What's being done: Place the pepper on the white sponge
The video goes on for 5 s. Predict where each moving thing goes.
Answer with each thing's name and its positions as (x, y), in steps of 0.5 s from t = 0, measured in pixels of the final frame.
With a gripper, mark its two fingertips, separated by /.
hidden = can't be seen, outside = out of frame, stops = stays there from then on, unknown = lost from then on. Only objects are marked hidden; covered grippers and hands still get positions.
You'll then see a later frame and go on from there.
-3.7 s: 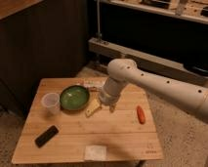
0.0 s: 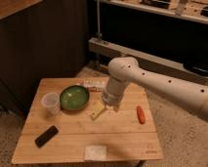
robot's right gripper: (112, 112)/(93, 120) (113, 112)/(94, 121) (114, 112)/(95, 122) (115, 112)/(97, 123) (115, 113)/(98, 124) (116, 113)/(99, 125) (117, 113)/(100, 126) (117, 114)/(100, 126) (118, 114)/(101, 127) (118, 115)/(101, 127) (120, 112)/(102, 123)

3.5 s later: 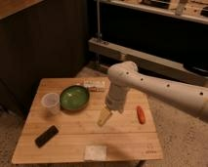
robot's right gripper: (117, 114)/(100, 126) (118, 114)/(101, 127) (118, 115)/(101, 127) (120, 112)/(102, 123) (129, 101)/(110, 108) (140, 104)/(119, 108) (145, 110)/(125, 112) (147, 112)/(127, 114) stops

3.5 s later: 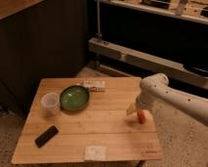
robot's right gripper: (147, 112)/(127, 114) (147, 113)/(127, 114) (146, 112)/(126, 113) (146, 113)/(128, 114) (145, 114)/(131, 115) (142, 113)/(133, 114) (138, 112)/(135, 112) (137, 111)/(132, 112) (144, 111)/(128, 112) (146, 112)/(127, 114) (146, 113)/(127, 115)

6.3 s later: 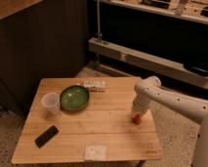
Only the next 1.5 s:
red pepper: (136, 116) (136, 113) (133, 112) (126, 115)
robot's right gripper: (136, 115)/(134, 116) (136, 115)/(134, 115) (134, 109)/(133, 109) (128, 114)/(127, 115)

